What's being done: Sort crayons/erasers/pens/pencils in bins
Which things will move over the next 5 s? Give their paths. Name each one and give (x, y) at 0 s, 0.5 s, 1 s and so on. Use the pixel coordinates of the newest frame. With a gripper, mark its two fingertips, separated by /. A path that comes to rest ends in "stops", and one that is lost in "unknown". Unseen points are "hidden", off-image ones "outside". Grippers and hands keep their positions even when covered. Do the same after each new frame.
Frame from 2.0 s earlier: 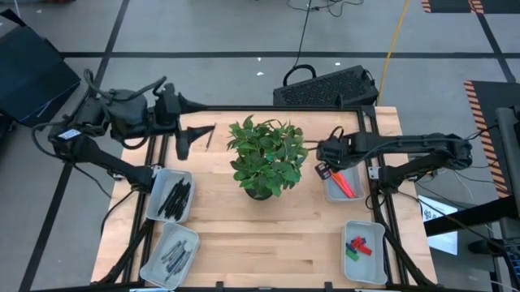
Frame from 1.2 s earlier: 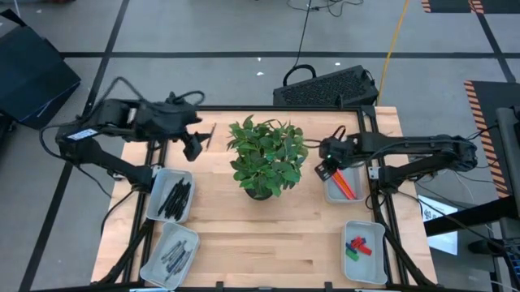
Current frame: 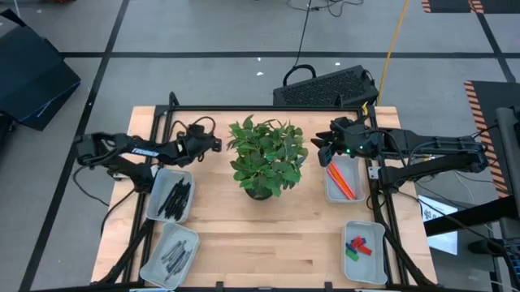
dark pencil: hidden hidden hidden hidden (223, 112) (226, 65) (276, 105) (299, 120) (304, 117) (307, 116) hidden
robot's left gripper: (202, 131)/(214, 133) (204, 133)/(215, 135) (209, 135)/(211, 136) (213, 133)/(213, 133) (226, 111)/(227, 112) (229, 68)/(230, 69) (289, 109)/(289, 111) (307, 125)/(307, 127) (306, 122)/(306, 127) (242, 106)/(243, 122) (191, 113)/(193, 121)
robot's right gripper: (311, 139)/(316, 135) (311, 139)/(316, 135) (308, 136)/(313, 131) (304, 133)/(308, 127) (305, 134)/(308, 128) (318, 103)/(320, 94) (313, 117)/(313, 103) (307, 119)/(306, 110) (306, 118)/(306, 117) (320, 105)/(321, 104) (335, 142)/(335, 142)

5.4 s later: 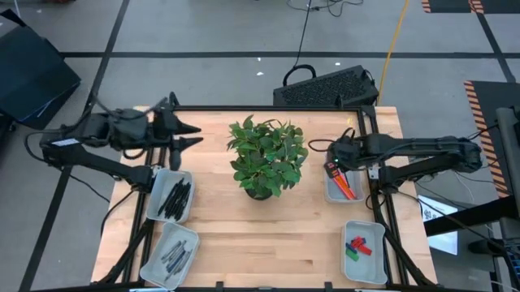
robot's left gripper: (202, 129)/(203, 137) (196, 135)/(198, 142) (201, 154)/(201, 156) (208, 154)/(208, 155) (199, 166)/(199, 167) (196, 171)/(196, 172) (204, 179)/(203, 180) stops
robot's right gripper: (341, 164)/(342, 164) (339, 167)/(341, 166) (310, 159)/(310, 159) (322, 155)/(322, 154) (336, 162)/(336, 161) (333, 173)/(332, 172) (340, 169)/(340, 167) (329, 177)/(329, 176) (327, 177)/(326, 176) stops

